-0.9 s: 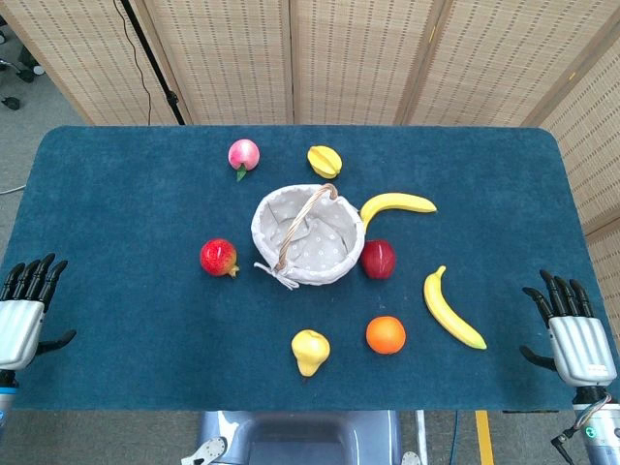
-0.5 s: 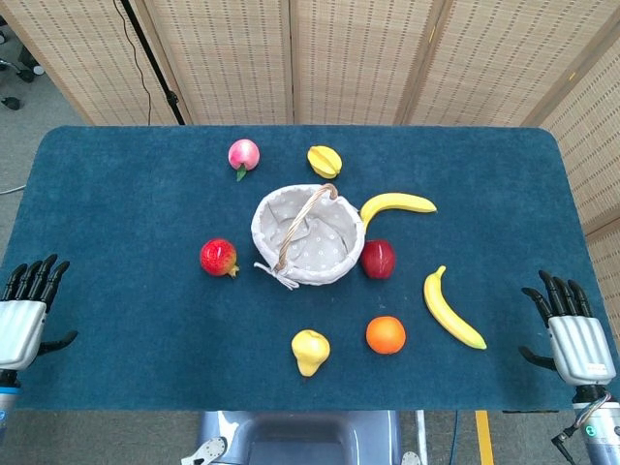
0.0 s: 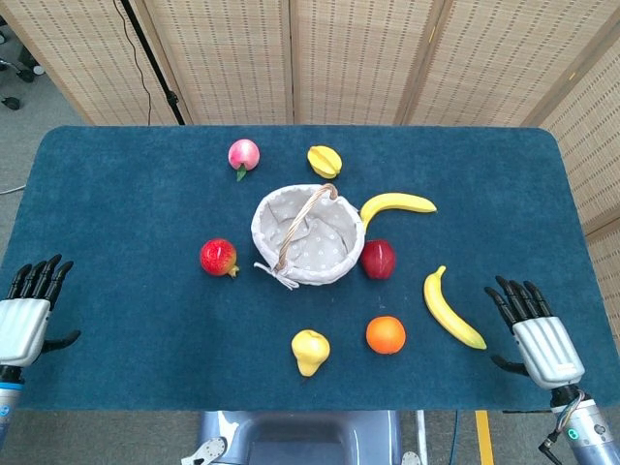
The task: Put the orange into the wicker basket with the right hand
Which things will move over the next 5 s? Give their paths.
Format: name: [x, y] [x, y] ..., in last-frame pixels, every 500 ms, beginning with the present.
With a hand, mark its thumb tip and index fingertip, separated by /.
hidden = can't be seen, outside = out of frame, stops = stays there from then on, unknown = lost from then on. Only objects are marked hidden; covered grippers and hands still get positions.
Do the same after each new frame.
orange: [386, 335] [386, 335] [386, 335] [386, 337] [388, 344] [396, 337] [402, 314] [384, 288] [353, 281] [331, 271] [311, 258]
left hand: [79, 331]/[72, 262] [76, 331]/[69, 260] [75, 330]/[66, 259] [71, 327]/[61, 259] stops
right hand: [492, 357]/[485, 288] [446, 369]/[427, 307] [412, 372]/[387, 315] [398, 367]/[376, 316] [391, 367]/[374, 323] [394, 358]/[382, 317] [399, 335]/[388, 294] [382, 310]/[369, 267] [353, 304]/[336, 261] [332, 294]/[314, 251] [311, 280]/[294, 238]

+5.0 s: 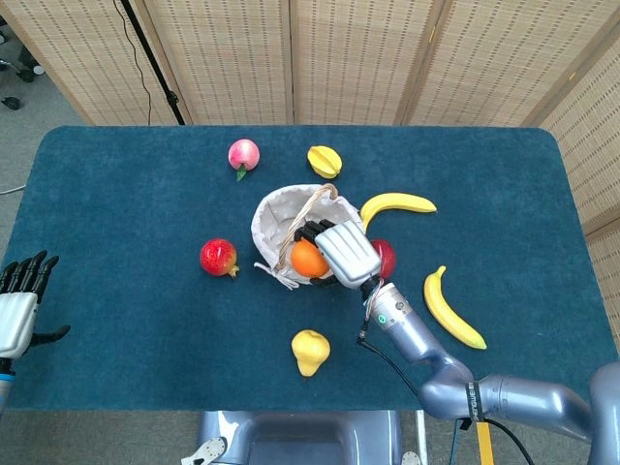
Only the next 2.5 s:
orange: [311, 258] [302, 253] [288, 228] stops
right hand: [311, 280]/[294, 238] [308, 281]/[290, 238] [328, 283]/[305, 231] [394, 298]/[374, 250] [459, 312]/[447, 268] [499, 319]/[493, 277]

